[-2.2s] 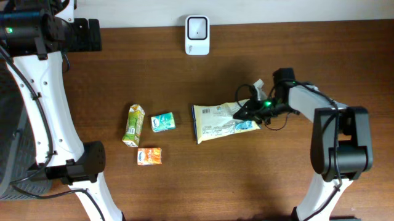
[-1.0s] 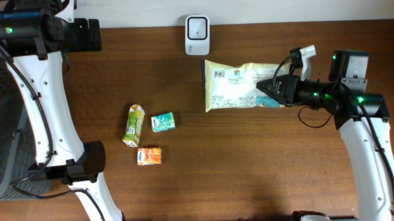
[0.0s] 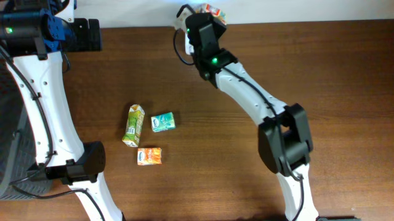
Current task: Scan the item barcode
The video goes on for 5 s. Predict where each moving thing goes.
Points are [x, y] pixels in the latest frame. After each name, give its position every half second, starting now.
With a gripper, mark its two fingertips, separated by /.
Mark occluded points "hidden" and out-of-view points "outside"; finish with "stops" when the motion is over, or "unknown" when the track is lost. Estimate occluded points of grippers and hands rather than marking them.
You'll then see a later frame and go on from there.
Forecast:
pale yellow snack bag: [206, 17] [202, 15] [199, 19] [201, 19] [204, 16] [209, 15] [264, 36] [311, 83] [309, 104] stops
robot's right gripper: [208, 18]/[208, 18] [199, 16]/[199, 16] [196, 18]/[196, 18] [197, 17]/[197, 17] [202, 16]/[202, 15] [208, 15]/[208, 15] [269, 28]/[269, 28] [330, 84]/[330, 84] [327, 89]/[343, 104] [249, 62]/[270, 63] [160, 109]/[173, 94]

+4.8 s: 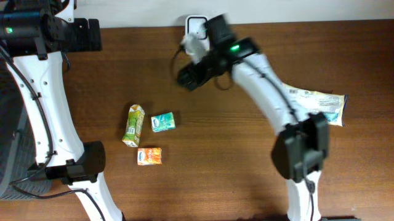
teal tissue pack: [163, 122] [164, 122] [165, 122] [201, 112] [202, 112] [203, 112] [203, 112] [200, 117] [213, 92] [221, 75] [214, 82]
robot's right gripper: [174, 86]/[189, 73] [163, 113]/[173, 100] [170, 116]/[171, 115] [209, 112]/[211, 112] [206, 114]/[218, 109] [205, 107]/[213, 103] [209, 114]/[214, 112] [209, 118]/[209, 118] [218, 94]/[218, 94] [235, 72]/[235, 72] [229, 74]/[229, 74]

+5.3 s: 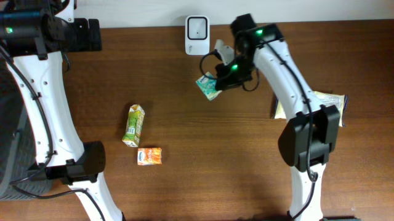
teal tissue pack: [209, 86] hidden hidden hidden hidden [198, 18] hidden hidden [305, 81] stops
robot's right gripper: [218, 88]/[218, 88] [212, 44]/[212, 44] [210, 18]/[210, 18] [204, 21]/[204, 21] [205, 20]/[205, 20] [206, 25]/[206, 24] [235, 15]/[235, 14] [306, 59]/[306, 59] [296, 78]/[310, 87] [224, 70]/[247, 72] [163, 124]/[180, 103]

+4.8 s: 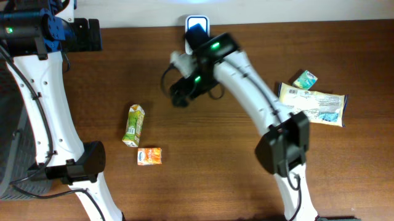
orange tissue pack: [150, 156] [150, 156] [150, 156] [150, 156] [150, 157] [156, 143] [188, 117] [200, 107] [199, 108] [212, 87] [230, 57]
robot's right gripper: [174, 105]/[195, 91] [165, 133]/[177, 113] [161, 138]/[170, 121] [149, 154]/[154, 141] [153, 156]/[156, 149] [163, 139]/[164, 138] [203, 111]/[208, 111] [208, 99]/[215, 99] [202, 109]/[204, 109] [209, 89]/[210, 89] [239, 60]/[239, 60]

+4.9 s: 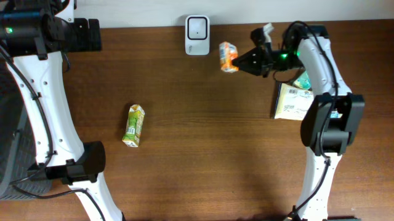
orange tissue pack: [229, 57] [232, 57] [216, 40] [205, 27] hidden hidden hidden [271, 25] [287, 57] [293, 76] [289, 74]
robot's right gripper: [235, 62]/[235, 62] [245, 55]/[245, 55] [222, 51]/[222, 51] [204, 27]/[204, 27] [207, 25]/[207, 25] [203, 25]/[203, 25] [206, 26]/[206, 25] [242, 25]/[242, 25] [300, 66]/[300, 66] [284, 78]/[309, 89] [230, 66]/[254, 73]

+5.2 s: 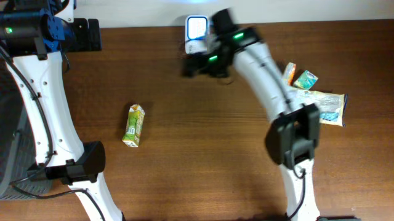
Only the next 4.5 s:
green drink carton: [134, 125] [134, 125] [172, 132] [187, 136] [185, 136] [186, 133] [193, 126] [194, 125] [196, 125] [203, 125]
robot's right gripper: [182, 74]/[206, 74] [124, 114]/[146, 103] [175, 120]/[192, 114] [196, 124]/[210, 113] [166, 151]/[166, 150] [170, 141]/[170, 141] [192, 104]/[192, 104] [203, 97]/[225, 97] [185, 118]/[199, 120] [196, 116]/[196, 116]

